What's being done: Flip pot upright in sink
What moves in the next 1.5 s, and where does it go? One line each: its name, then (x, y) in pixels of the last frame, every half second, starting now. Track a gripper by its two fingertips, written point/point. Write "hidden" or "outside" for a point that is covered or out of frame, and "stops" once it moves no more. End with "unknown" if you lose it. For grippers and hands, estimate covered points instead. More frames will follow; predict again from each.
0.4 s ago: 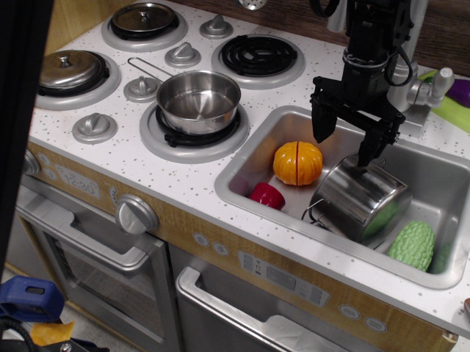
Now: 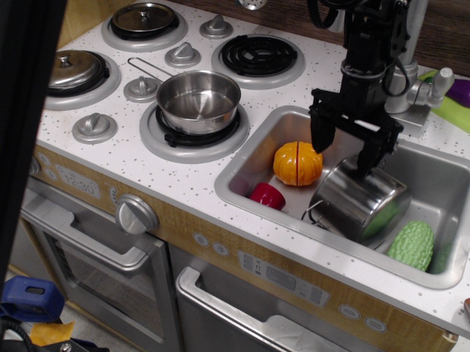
steel pot: (360, 202) (362, 201) (370, 202) (364, 209)
black gripper: (319, 152)/(362, 176) (335, 172)/(385, 182) (356, 175)/(405, 184) (386, 198)/(412, 205)

